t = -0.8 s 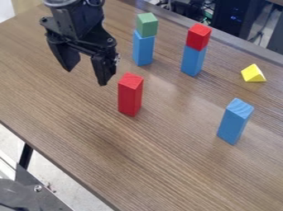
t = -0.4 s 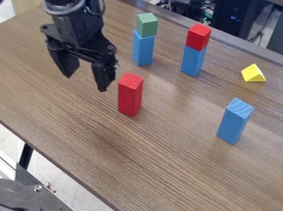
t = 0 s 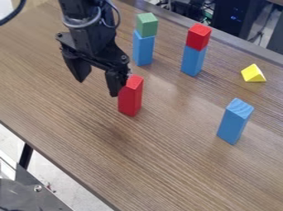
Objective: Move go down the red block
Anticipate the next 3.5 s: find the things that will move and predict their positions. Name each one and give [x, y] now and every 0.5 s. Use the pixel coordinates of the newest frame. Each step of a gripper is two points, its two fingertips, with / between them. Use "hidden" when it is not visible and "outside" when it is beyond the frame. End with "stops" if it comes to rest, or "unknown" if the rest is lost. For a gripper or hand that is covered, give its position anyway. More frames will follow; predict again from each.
tall red rectangular block: [130, 95] [130, 95] [131, 94] [132, 93] [130, 90] [130, 75] [124, 86] [122, 97]
black robot gripper: [81, 82]/[114, 96] [96, 84]/[127, 98] [108, 85]/[137, 98] [116, 85]/[139, 95] [118, 83]/[137, 93] [122, 65]/[140, 83] [120, 74]/[134, 96] [117, 88]/[132, 113]

